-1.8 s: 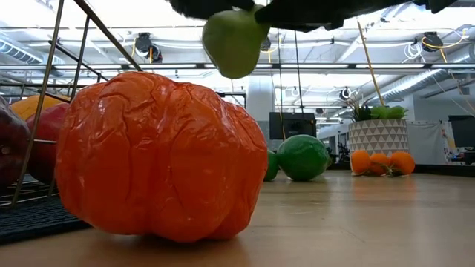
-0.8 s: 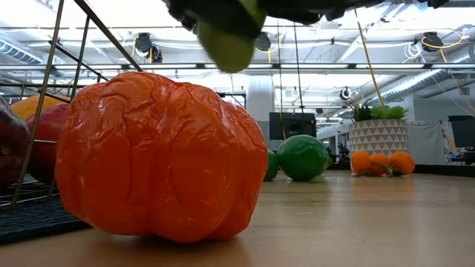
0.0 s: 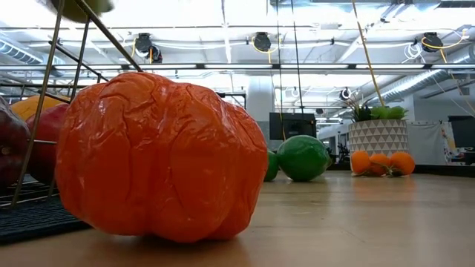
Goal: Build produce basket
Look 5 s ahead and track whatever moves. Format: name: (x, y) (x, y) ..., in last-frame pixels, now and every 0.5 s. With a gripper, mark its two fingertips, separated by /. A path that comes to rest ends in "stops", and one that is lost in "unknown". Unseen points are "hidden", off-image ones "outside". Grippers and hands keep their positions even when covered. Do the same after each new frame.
green pear: (79, 1) (1, 7) hidden hidden hidden hidden hidden hidden hidden hidden hidden
robot's left gripper: (111, 8)/outside (24, 10)/outside outside outside outside outside outside (135, 16)/(133, 18) (147, 37)/(146, 41) (154, 39)/(148, 39) (156, 41)/(151, 41)
robot's right gripper: outside outside outside outside outside outside outside (289, 44)/(294, 57) (288, 90)/(297, 97) (272, 72)/(276, 84) (236, 59)/(250, 76)

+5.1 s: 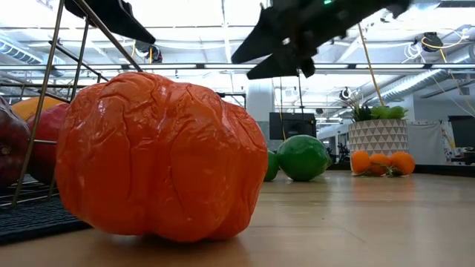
green pear: hidden hidden hidden hidden hidden hidden hidden hidden (255, 113) (272, 44) hidden
robot's left gripper: (156, 41)/(152, 40) (156, 42)/(152, 39) (155, 42)/(152, 39) (155, 42)/(152, 40) (155, 42)/(151, 39) (155, 42)/(151, 39) (155, 42)/(151, 39) (155, 42)/(151, 39) (154, 43)/(150, 38) (154, 41)/(150, 33) outside
robot's right gripper: (233, 63)/(249, 78) (230, 85)/(240, 90) (251, 103)/(257, 107) (246, 128)/(250, 133) (246, 145)/(251, 148) (250, 152)/(256, 152) (249, 152)/(254, 152) (249, 152)/(254, 153) (243, 114)/(248, 121) (260, 16)/(258, 39) outside

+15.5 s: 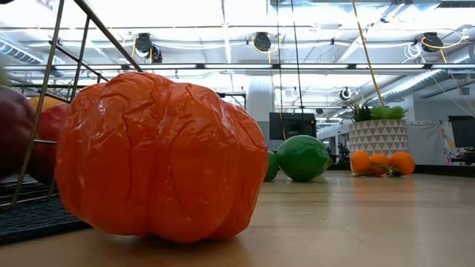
dark red apple: (6, 133) (17, 142) stops
robot's left gripper: outside outside outside outside (107, 10)/(105, 8) (123, 21)/(121, 20) (147, 23)/(146, 21) (150, 19)/(148, 18) stops
robot's right gripper: outside outside outside outside outside outside/(282, 11) outside/(206, 23) outside/(180, 7) outside/(192, 16) (137, 52)/(173, 126) (148, 104)/(177, 153)

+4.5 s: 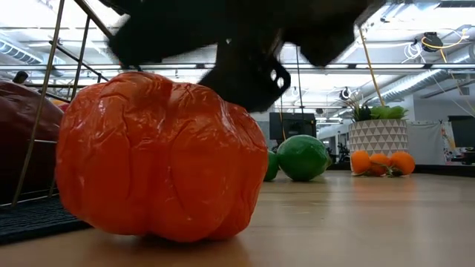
orange pumpkin: (161, 158) (168, 159) (172, 160) (171, 161) (166, 91) hidden hidden hidden hidden hidden hidden
robot's left gripper: (149, 19)/(147, 18) (149, 19)/(147, 18) (149, 19)/(147, 18) (149, 19)/(147, 17) (149, 19)/(147, 17) (149, 18)/(148, 17) (156, 10)/(154, 8) outside outside outside outside
robot's right gripper: (137, 52)/(173, 126) (148, 104)/(177, 153) (149, 105)/(177, 153) (148, 96)/(175, 152) (153, 97)/(175, 145) outside outside outside outside outside outside

